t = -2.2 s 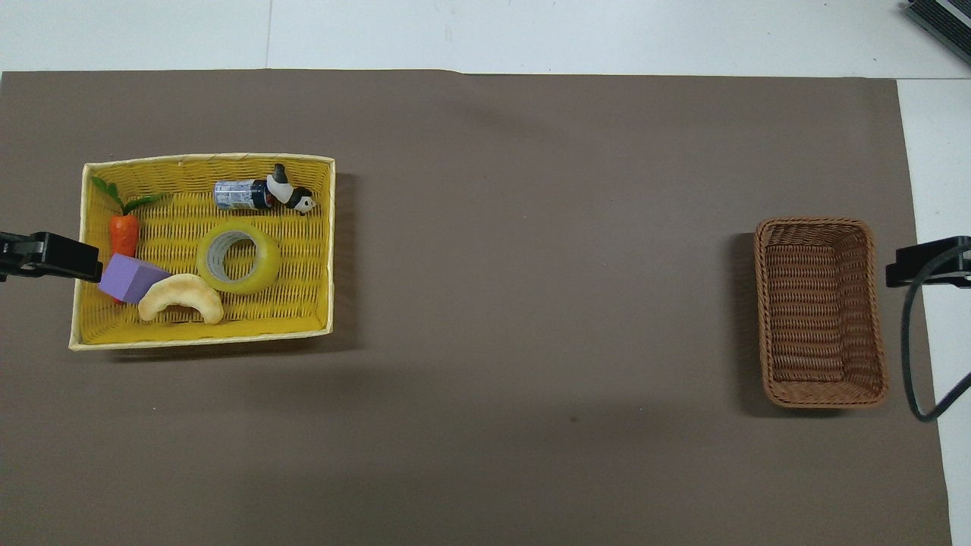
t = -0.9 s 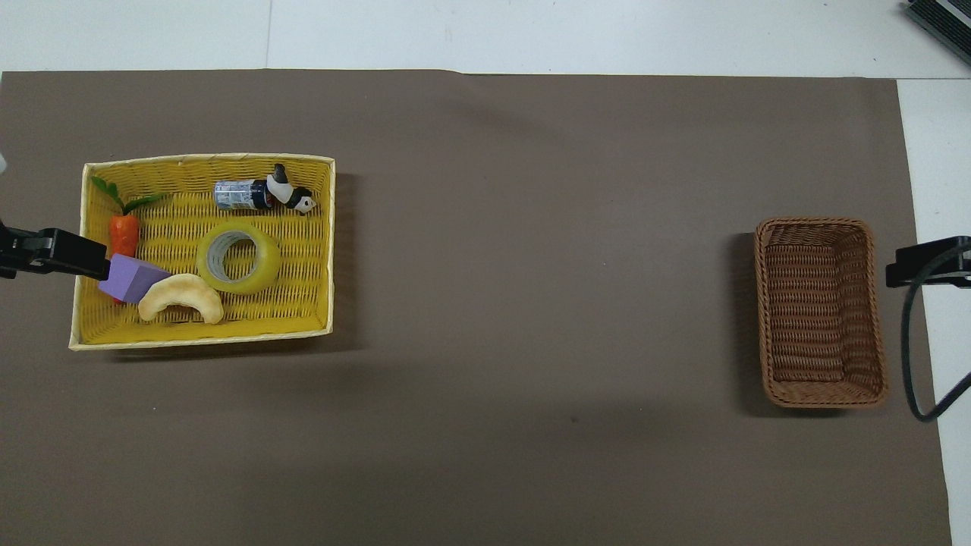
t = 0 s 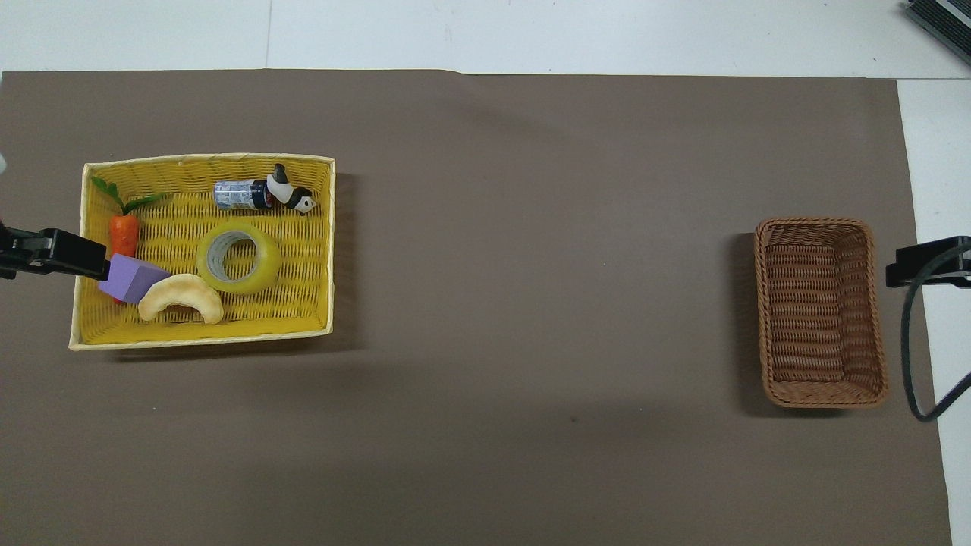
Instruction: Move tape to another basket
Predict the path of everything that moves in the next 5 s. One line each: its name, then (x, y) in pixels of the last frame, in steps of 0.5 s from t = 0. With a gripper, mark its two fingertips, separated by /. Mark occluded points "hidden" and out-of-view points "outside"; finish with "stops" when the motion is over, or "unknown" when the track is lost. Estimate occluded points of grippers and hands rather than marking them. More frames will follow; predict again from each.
robot's left gripper: (100, 269)/(12, 269) (80, 270)/outside (94, 260)/(14, 263) (146, 263)/(78, 265) (211, 266)/(153, 262) (222, 270)/(187, 268) (224, 272)/(191, 271) (224, 272)/(194, 272) (222, 268)/(193, 275) (224, 264)/(199, 276) (223, 274)/(205, 283)

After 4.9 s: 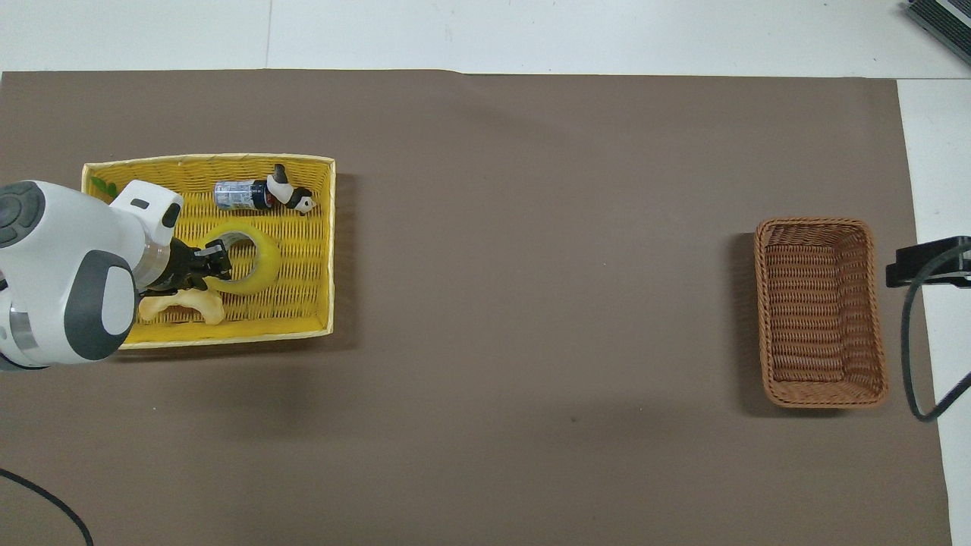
yellow tape roll: (238, 258) (240, 264) (242, 267) (244, 269) (237, 259) (219, 240) (234, 259) (251, 272) (255, 275) (255, 275) (242, 259)
toy croissant: (182, 297) (182, 299) (183, 299) (184, 297) (179, 289) (164, 275) (177, 285) (188, 290) stops
robot's left gripper: (225, 272)/(203, 283) (225, 278)/(208, 286) (227, 279)/(208, 288) (227, 282)/(216, 287) (217, 262)/(205, 267) (197, 245)/(184, 250) (210, 267)/(198, 270) (230, 274)/(210, 278) (226, 274)/(214, 276) (234, 272)/(213, 276) (237, 275)/(222, 278)
robot's right gripper: outside/(893, 275) outside/(893, 275) outside/(893, 275) outside/(893, 275) outside/(898, 273) outside/(904, 266) (936, 263)/(850, 257) (929, 267)/(844, 260) stops

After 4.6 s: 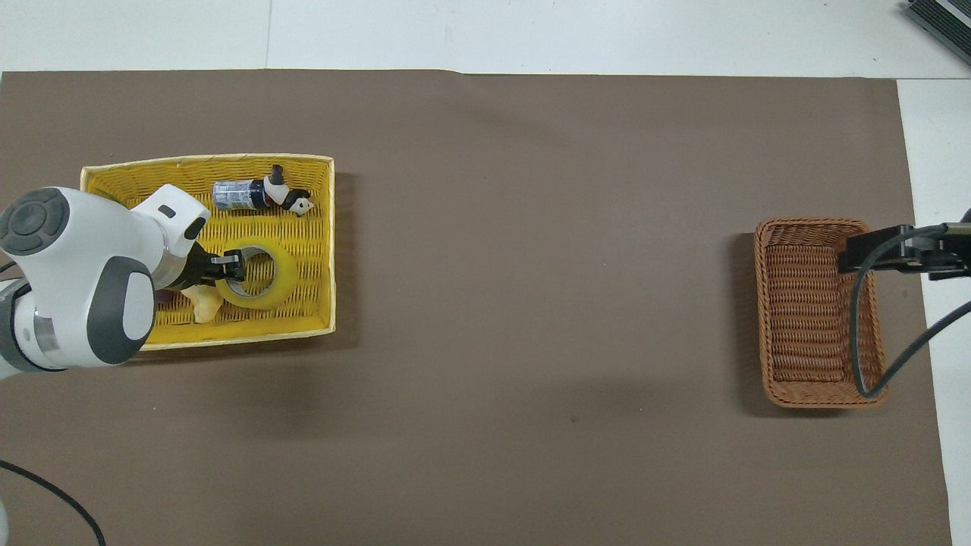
yellow tape roll: (255, 275) (238, 254) (221, 234) (173, 226) (290, 239) (413, 279) (477, 305) (491, 311) (491, 306) (490, 305) (495, 312)
robot's left gripper: (239, 273)/(215, 278) (235, 274)/(223, 276) (200, 241)/(187, 244) (145, 234)/(129, 237) (260, 248)/(244, 252) (391, 295)/(375, 300) (456, 311)/(441, 317) (459, 319)/(443, 325) stops
robot's right gripper: (928, 268)/(843, 261) (928, 268)/(843, 261) (920, 268)/(837, 262) (814, 254)/(744, 246) (660, 249)/(596, 226) (590, 269)/(535, 233) (581, 288)/(526, 257) (587, 299)/(532, 273) (561, 319)/(502, 300) (561, 324)/(502, 308) (544, 327)/(509, 317)

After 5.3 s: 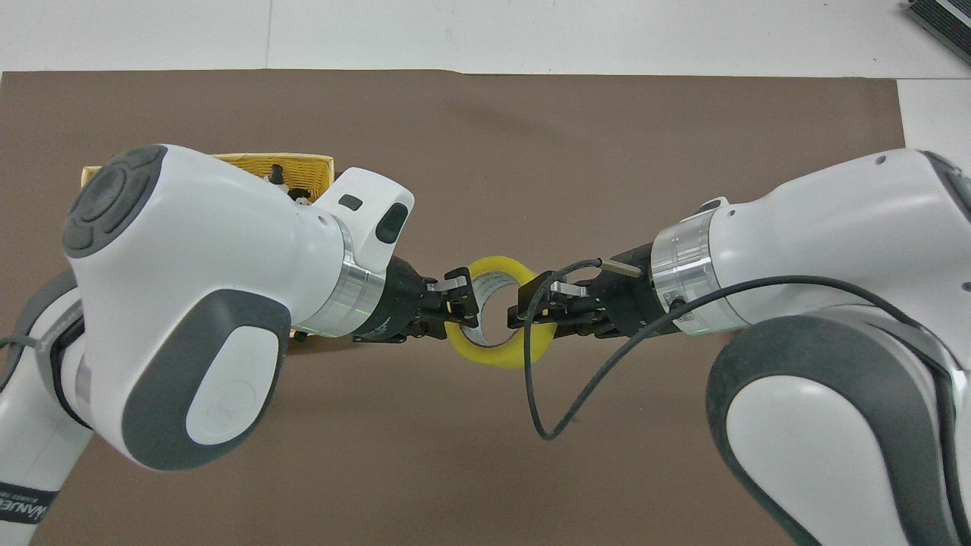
yellow tape roll: (499, 312) (518, 309) (661, 266) (805, 259) (831, 291) (824, 305) (822, 313) (830, 312) stops
robot's left gripper: (470, 316)/(444, 326) (479, 298)/(412, 325) (376, 246)/(313, 278) (259, 236)/(193, 255) (157, 259)/(82, 262) (117, 271)/(37, 274) (108, 272)/(26, 273) stops
robot's right gripper: (550, 327)/(515, 318) (567, 323)/(532, 315) (690, 273)/(659, 260) (856, 270)/(834, 257) (865, 308)/(846, 298) (855, 317)/(835, 310) (852, 325)/(831, 319) (891, 295)/(851, 288) (913, 253)/(853, 248) (861, 270)/(786, 258) (939, 282)/(849, 261)

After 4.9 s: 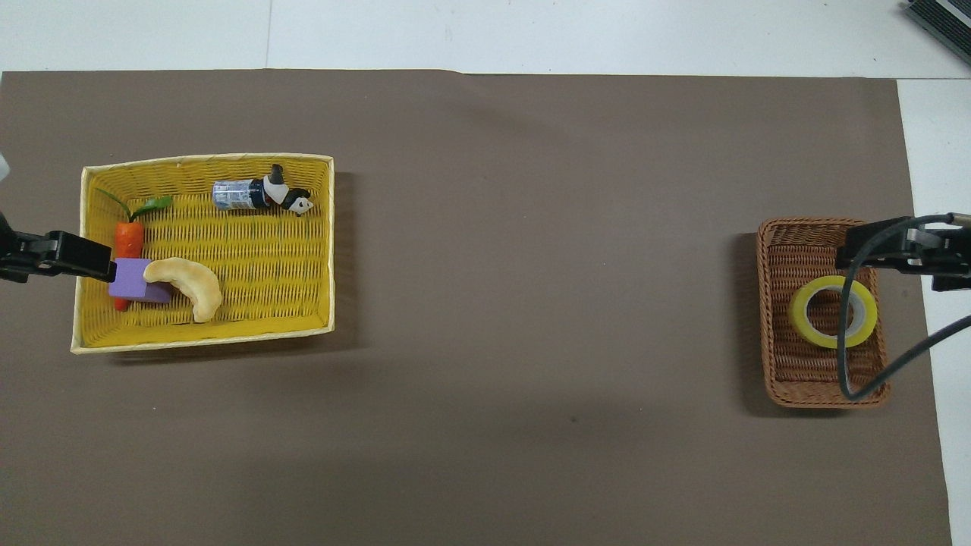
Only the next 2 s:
robot's right gripper: (933, 277)/(843, 258) (966, 290)/(874, 273) outside/(884, 281) stops

